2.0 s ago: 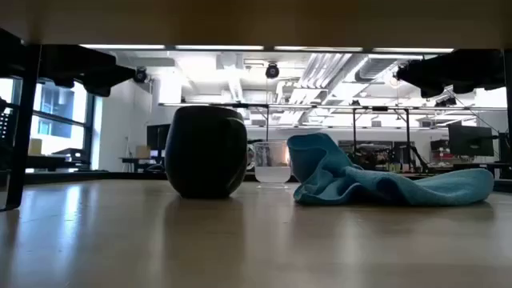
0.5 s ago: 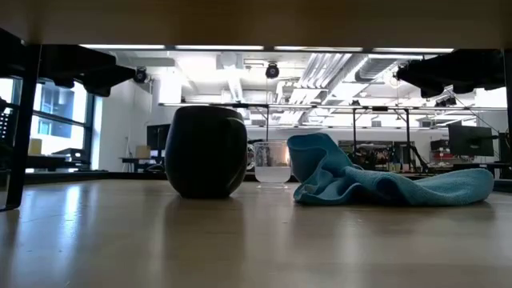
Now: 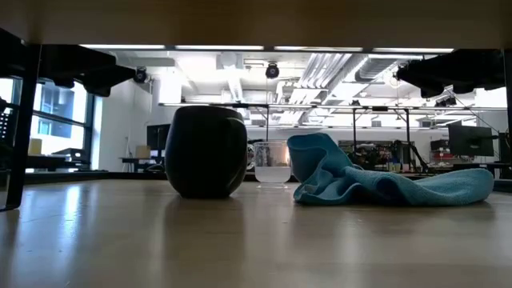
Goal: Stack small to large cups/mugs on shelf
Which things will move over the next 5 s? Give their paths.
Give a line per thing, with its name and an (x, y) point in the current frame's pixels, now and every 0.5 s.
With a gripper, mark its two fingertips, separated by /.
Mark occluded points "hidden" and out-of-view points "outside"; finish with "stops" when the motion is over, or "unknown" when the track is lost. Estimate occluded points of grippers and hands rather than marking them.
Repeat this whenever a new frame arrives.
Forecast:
robot's left gripper: (139, 65)/(121, 55) (139, 65)/(121, 55) (139, 65)/(121, 55) (141, 68)/(126, 58) (140, 39)/(123, 8) (138, 31)/outside (137, 55)/(124, 19) (140, 64)/(131, 31) (140, 47)/(134, 32) (136, 21)/(134, 17) (136, 19)/(135, 15)
robot's right gripper: (405, 71)/(396, 76) (405, 71)/(396, 76) (405, 71)/(396, 76) (405, 72)/(396, 75) (404, 65)/(396, 77) (401, 46)/(395, 63) (400, 47)/(395, 65) (400, 63)/(394, 79) (400, 66)/(395, 82) (400, 65)/(395, 81) (395, 68)/(392, 83)

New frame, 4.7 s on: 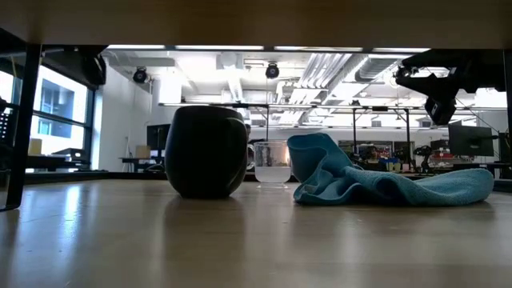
robot's left gripper: (138, 20)/(137, 16) (144, 24)/(144, 21) (176, 40)/(175, 40) (186, 71)/(184, 73) (180, 84)/(179, 84) (190, 85)/(189, 86) (204, 89)/(203, 90) (192, 89)/(194, 88) (190, 110)/(192, 109) (188, 112)/(199, 106) (188, 108)/(202, 97)

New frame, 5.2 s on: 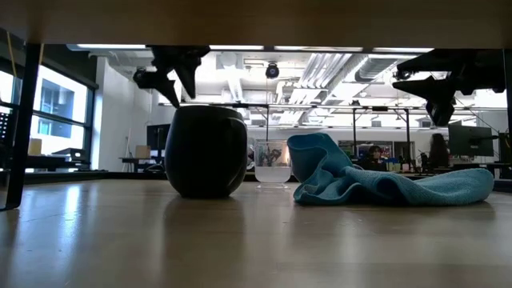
robot's left gripper: (184, 99)/(197, 91) (193, 98)/(205, 92) (192, 110)/(203, 106) (191, 118)/(200, 114) (181, 109)/(188, 105) (181, 105)/(187, 101) (197, 106)/(206, 102) (212, 104)/(217, 100) (204, 119)/(207, 116) (205, 120)/(208, 118) (197, 131)/(200, 129)

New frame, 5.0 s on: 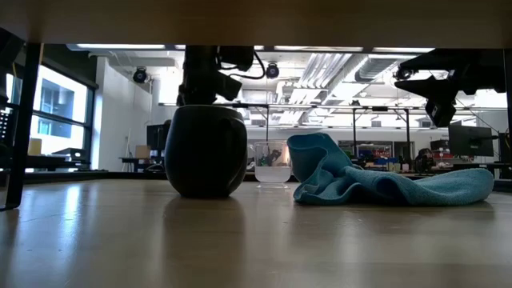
dark green ceramic cup: hidden hidden hidden hidden (211, 117) (213, 88) (213, 65) (207, 47) (202, 34) hidden hidden
robot's left gripper: (197, 131)/(200, 129) (202, 131)/(203, 131) (201, 131)/(201, 131) (209, 111)/(209, 111) (200, 88)/(200, 88) (205, 55)/(205, 55) (206, 27)/(206, 27) outside outside outside outside

